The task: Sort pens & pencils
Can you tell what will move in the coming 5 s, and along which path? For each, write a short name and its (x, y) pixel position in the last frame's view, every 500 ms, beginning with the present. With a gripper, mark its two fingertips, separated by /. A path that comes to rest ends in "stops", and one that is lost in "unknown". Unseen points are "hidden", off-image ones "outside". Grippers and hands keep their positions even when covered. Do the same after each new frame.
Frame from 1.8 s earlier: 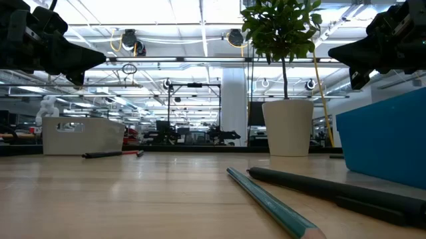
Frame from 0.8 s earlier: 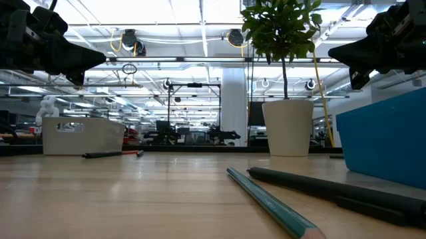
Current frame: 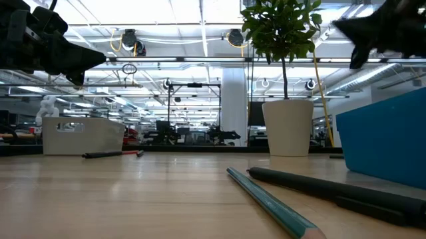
robot's left gripper: (106, 60)/(104, 57) (106, 60)/(104, 57) (106, 53)/(104, 51) (122, 9)/(122, 9) (157, 38)/(157, 38) (159, 29)/(159, 29) (160, 23)/(160, 23) (161, 21)/(161, 20) (160, 25)/(160, 24) stops
robot's right gripper: (333, 25)/(333, 25) (312, 4)/(312, 4) (306, 13)/(306, 13) outside (302, 45)/(302, 46) (336, 118)/(341, 119) (345, 142)/(350, 141) (355, 143)/(359, 140) (344, 147)/(349, 144) (354, 156)/(359, 154) (358, 156)/(358, 156)

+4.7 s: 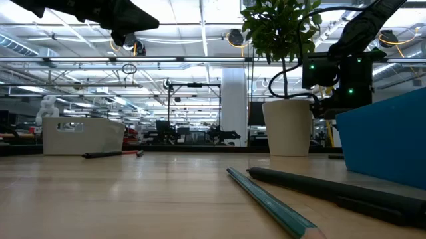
dark pencil: (365, 158) (366, 149) (335, 121) (258, 66) (236, 41) (245, 28) (280, 33) (353, 60) hidden hidden hidden
robot's left gripper: (160, 25)/(160, 24) (159, 27)/(159, 25) (159, 27)/(159, 25) (158, 31)/(158, 29) (169, 23)/(169, 22) (166, 21)/(166, 19) (164, 18)/(164, 16) (164, 23)/(163, 21) (164, 24)/(163, 22) (164, 28)/(163, 26) (164, 28)/(163, 26)
robot's right gripper: (356, 156)/(359, 155) (356, 152)/(357, 152) (324, 117)/(324, 117) (248, 45)/(248, 45) (232, 15)/(232, 15) (233, 12)/(233, 12) outside (347, 38)/(347, 38) outside outside outside

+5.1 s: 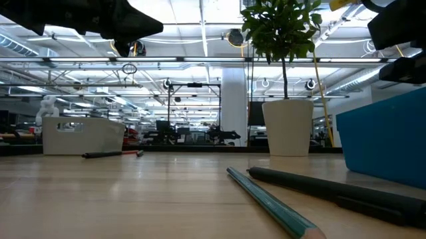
robot's left gripper: (164, 28)/(163, 26) (164, 28)/(163, 26) (164, 28)/(163, 27) (163, 28)/(163, 27) (164, 34)/(164, 33) (165, 36)/(165, 35) (159, 35)/(159, 34) (154, 25)/(148, 17) (210, 71)/(187, 66) (244, 113)/(207, 129) (258, 140)/(207, 162)
robot's right gripper: outside outside (316, 16)/(306, 27) (280, 9)/(276, 19) (272, 25)/(269, 33) (269, 32)/(268, 39) (268, 48)/(264, 56) (267, 33)/(262, 42) stops

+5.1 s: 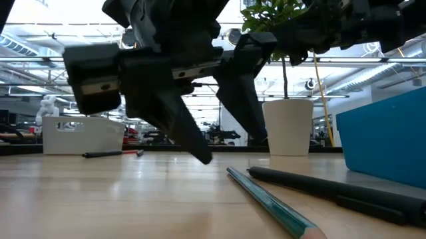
green pencil: (278, 207) (278, 207) (289, 208) (319, 209) (313, 209) (298, 207) (252, 203) (252, 203) (252, 203) (254, 198) (257, 191)
robot's left gripper: (259, 136)/(205, 156) (254, 139)/(211, 150) (263, 170)/(239, 178) (243, 181)/(218, 188) (222, 189)/(203, 192) (192, 180)/(190, 180) (178, 134)/(177, 134) (164, 153)/(128, 153) (163, 164)/(129, 165) (154, 181)/(127, 184) (140, 183)/(139, 184)

